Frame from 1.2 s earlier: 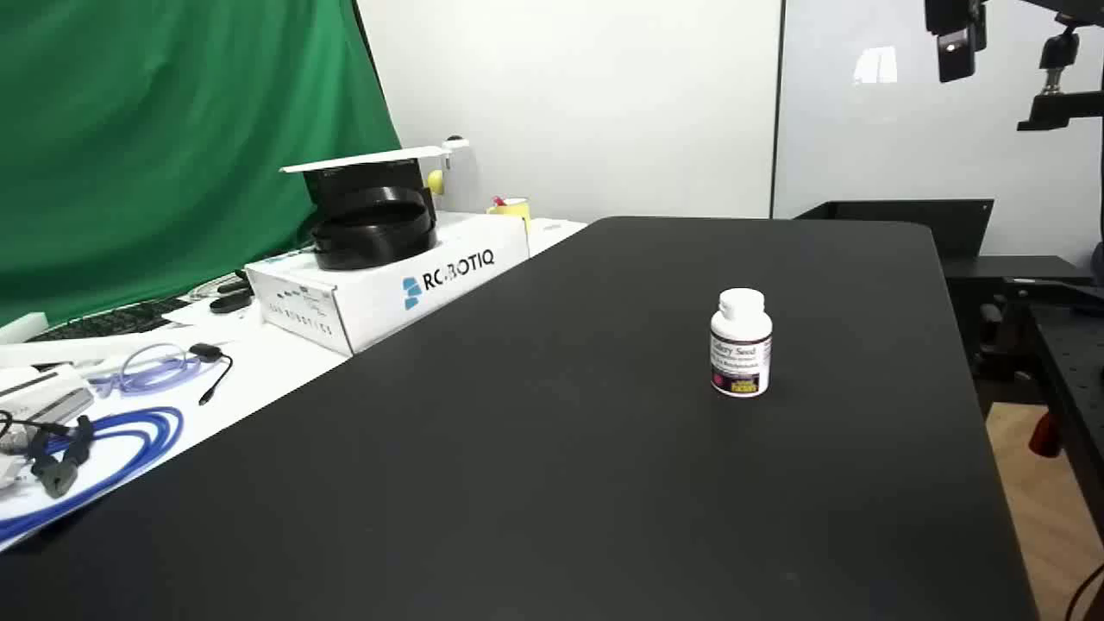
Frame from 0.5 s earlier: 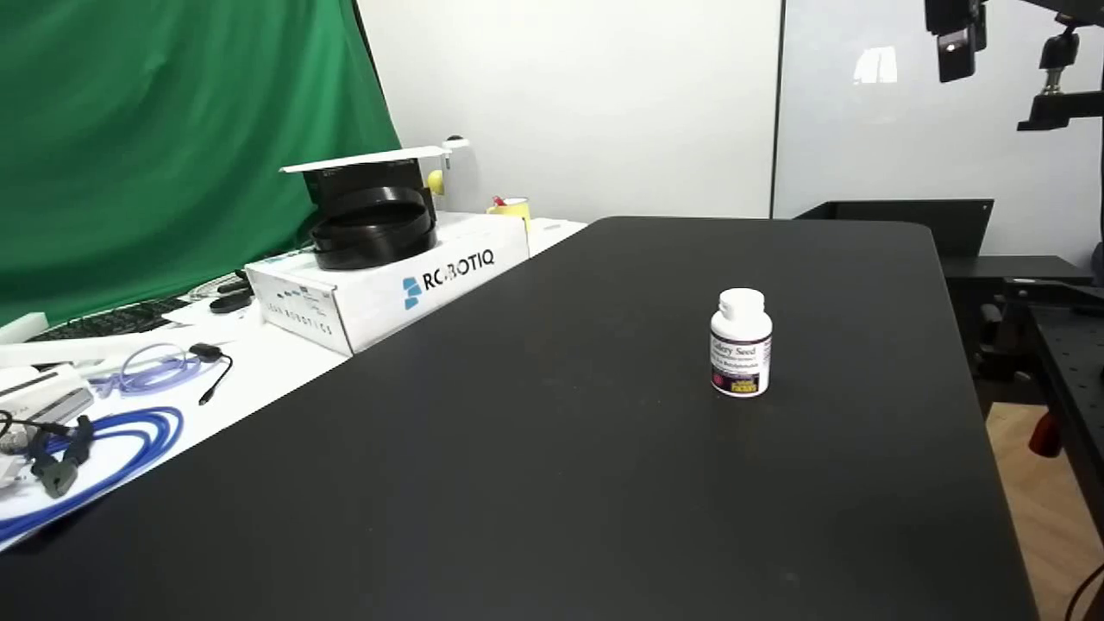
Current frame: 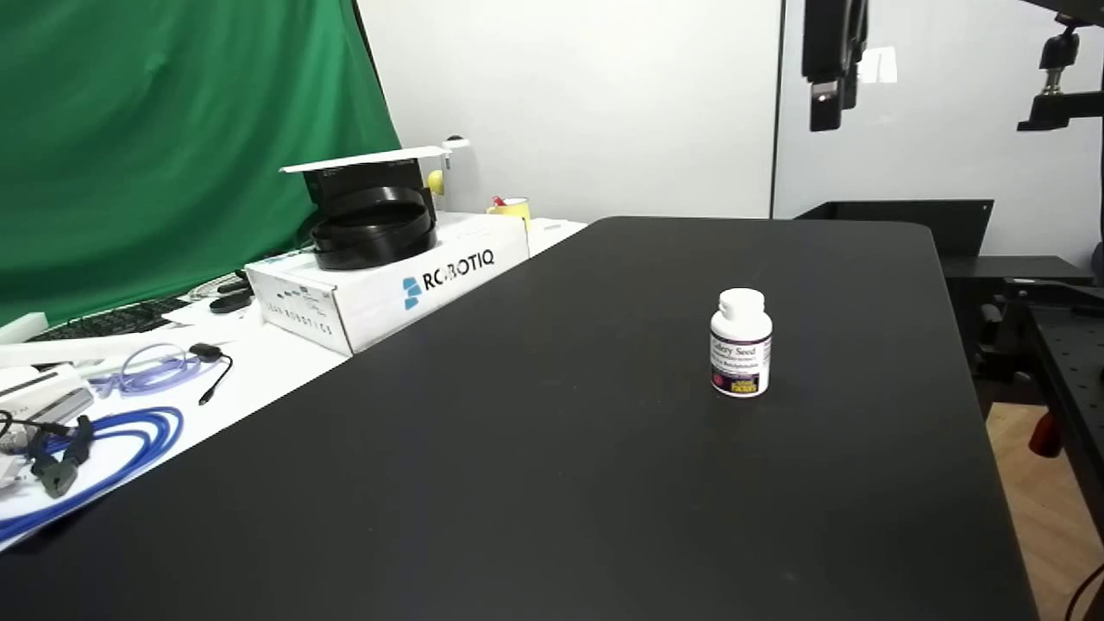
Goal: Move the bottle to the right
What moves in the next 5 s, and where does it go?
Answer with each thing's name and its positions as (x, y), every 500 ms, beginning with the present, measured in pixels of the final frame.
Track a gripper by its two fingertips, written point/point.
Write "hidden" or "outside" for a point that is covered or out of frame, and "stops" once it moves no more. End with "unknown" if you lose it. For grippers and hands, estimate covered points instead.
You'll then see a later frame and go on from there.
white pill bottle: (740, 343) (740, 343) (740, 343) (741, 343) (745, 335) (742, 296) (727, 243) (732, 221) (740, 227) (750, 245) (750, 245)
black two-finger gripper: (825, 128)/(845, 105) (759, 214)/(776, 182) (717, 289)/(730, 248) (732, 316)/(744, 281) (736, 308)/(747, 290) (731, 268)/(747, 254) (717, 216)/(736, 204) (721, 198)/(740, 188) (729, 204)/(749, 195) (736, 219)/(759, 208) (719, 164)/(752, 148)

